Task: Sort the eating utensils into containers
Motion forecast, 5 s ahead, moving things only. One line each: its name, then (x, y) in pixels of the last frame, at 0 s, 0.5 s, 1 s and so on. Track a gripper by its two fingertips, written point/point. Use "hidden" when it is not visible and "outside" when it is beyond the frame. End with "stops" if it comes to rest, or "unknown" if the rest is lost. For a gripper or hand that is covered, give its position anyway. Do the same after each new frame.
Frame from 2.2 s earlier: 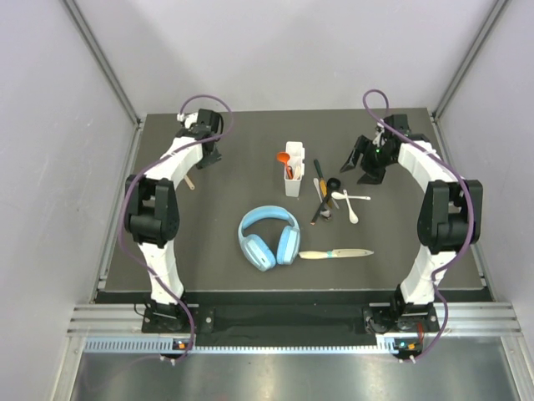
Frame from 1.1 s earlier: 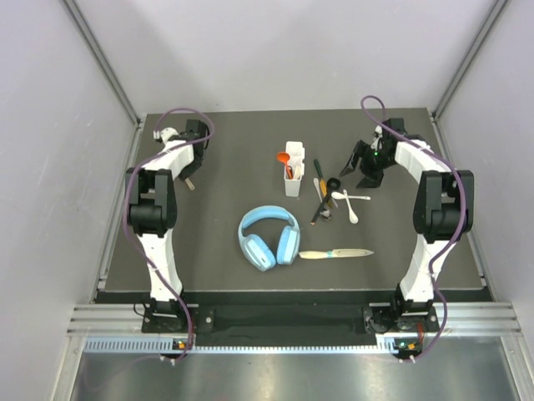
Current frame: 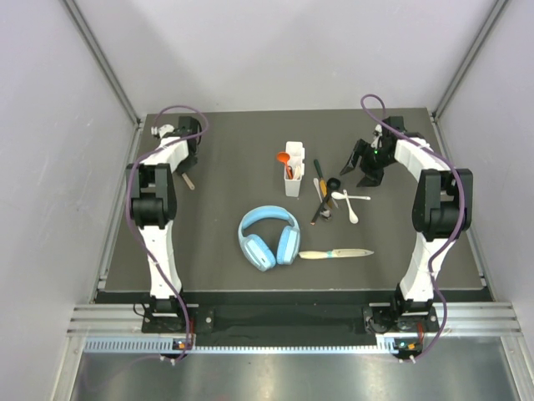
wooden spoon: (181, 172) (200, 173) (225, 171) (253, 155) (276, 139) (289, 147) (295, 158) (296, 166) stops
robot's left gripper: (178, 173)/(183, 170) (188, 169)/(188, 169) (232, 176)/(233, 176) (234, 150)/(235, 150) (275, 136)/(276, 136) (292, 145)/(292, 145) (293, 147)/(294, 147) (291, 160)/(295, 160) (286, 153)/(296, 154) (269, 149)/(282, 150) (238, 149)/(251, 147)
robot's right gripper: (342, 175)/(356, 185) (342, 175)/(357, 185) (342, 178)/(357, 188) (343, 177)/(358, 187) (343, 178)/(358, 188) (344, 183)/(359, 193) (344, 185)/(360, 194) (345, 186)/(360, 196) (344, 188)/(360, 197) (338, 155)/(352, 164) (307, 127)/(320, 135)

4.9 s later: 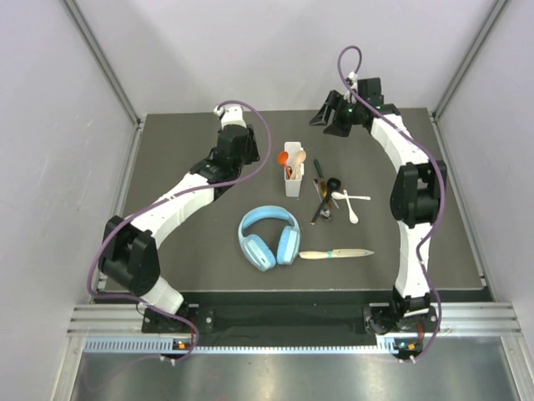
robot's left gripper: (240, 147)/(253, 145) (230, 160)/(243, 158) (229, 163)/(242, 161) (230, 165)/(243, 163) (231, 166)/(243, 164) (230, 184)/(244, 181) (227, 180)/(241, 177) (227, 184)/(241, 181) (226, 185)/(240, 182) stops
robot's right gripper: (309, 125)/(322, 132) (298, 143)/(311, 149) (304, 158)/(318, 164) (302, 156)/(317, 161) (299, 163)/(314, 168) (331, 157)/(350, 162) (344, 199)/(365, 201) (328, 188)/(343, 191) (316, 194)/(329, 198) (315, 188)/(327, 192) (318, 190)/(331, 194)

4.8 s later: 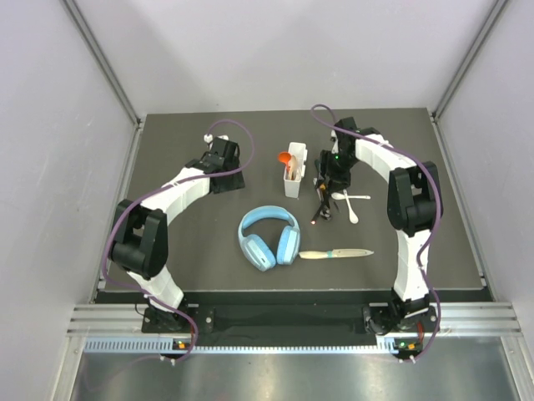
black round spoon: (325, 200) (325, 200) (325, 199) (325, 197) (328, 193) (331, 188) (335, 182) (322, 159) (299, 136) (290, 143) (290, 157)
robot's right gripper: (316, 189)/(329, 193) (319, 191)/(332, 195) (321, 194)/(333, 197) (323, 193)/(328, 194) (325, 193)/(326, 194) (325, 179)/(326, 180) (333, 182)/(333, 183) (326, 161)/(327, 161) (297, 125)/(297, 125) (285, 148)/(285, 147) (286, 153)/(286, 153)

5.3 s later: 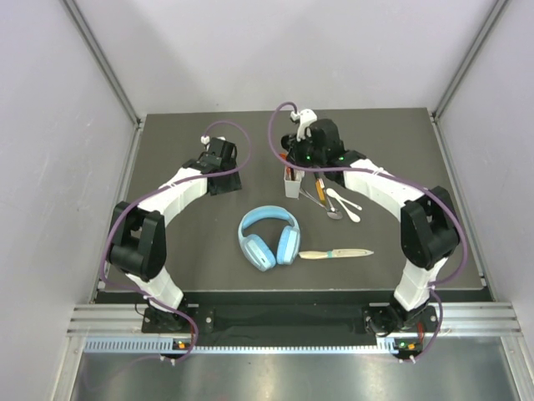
white utensil caddy: (295, 170) (295, 171) (295, 171) (295, 171) (295, 171) (295, 171) (295, 171) (294, 170) (290, 167) (286, 164) (284, 164)
orange spoon: (287, 168) (287, 170) (287, 170) (287, 170) (287, 170) (287, 170) (287, 170) (287, 169) (283, 166) (278, 162) (277, 162)
robot's right gripper: (287, 158)/(289, 158) (286, 166)/(298, 161) (295, 146)/(311, 142) (322, 143)/(337, 143) (315, 175)/(329, 174) (309, 184)/(322, 183) (308, 192)/(321, 191) (305, 196)/(319, 196) (299, 191)/(312, 190) (294, 188)/(307, 188) (301, 180)/(315, 181)

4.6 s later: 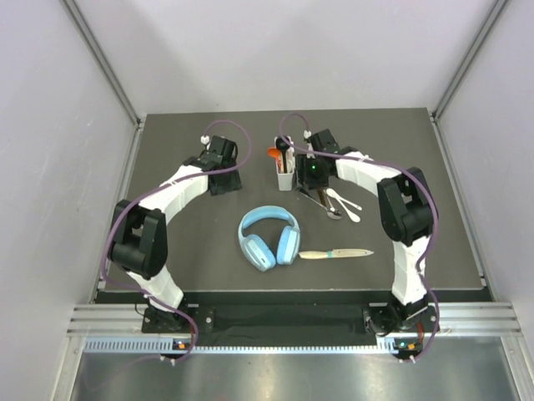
wooden spoon: (287, 165) (285, 165) (283, 165) (279, 165) (275, 165) stops
orange spoon: (278, 162) (276, 162) (275, 161) (271, 160) (269, 158) stops
black round spoon: (284, 158) (282, 158) (280, 157) (276, 157) (273, 157) stops
white plastic spoon: (346, 209) (346, 209) (346, 209) (346, 209) (346, 209) (346, 209) (346, 209) (346, 209) (346, 209) (345, 208) (338, 175)
robot's right gripper: (295, 188)/(308, 188) (301, 178)/(314, 180) (294, 178)/(307, 181) (281, 184)/(293, 186) (280, 182)/(293, 185) (316, 152)/(329, 156) (335, 184)/(350, 185) (340, 202)/(355, 201) (338, 207)/(350, 206) (343, 206)/(343, 206) (340, 188)/(340, 188)

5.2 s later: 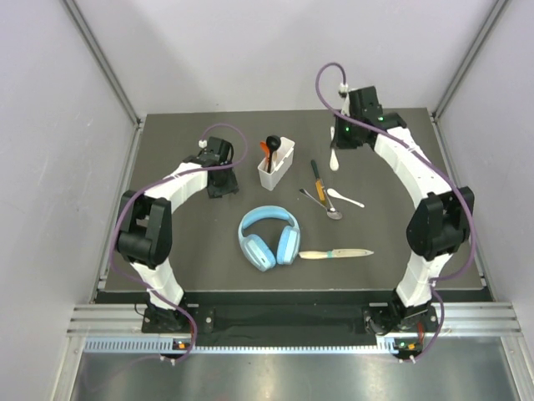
white plastic spoon: (334, 150) (302, 129) (281, 133) (283, 132) (284, 138) (283, 146) (282, 152) (283, 158) stops
robot's right gripper: (332, 147)/(332, 147) (301, 123)/(301, 123) (278, 132)/(278, 132) (285, 118)/(285, 118) (284, 133)/(284, 133) (281, 144)/(281, 144) (275, 145)/(280, 145) (286, 138)/(293, 138) (337, 178)/(346, 178) (340, 194)/(350, 193) (340, 202)/(354, 199)

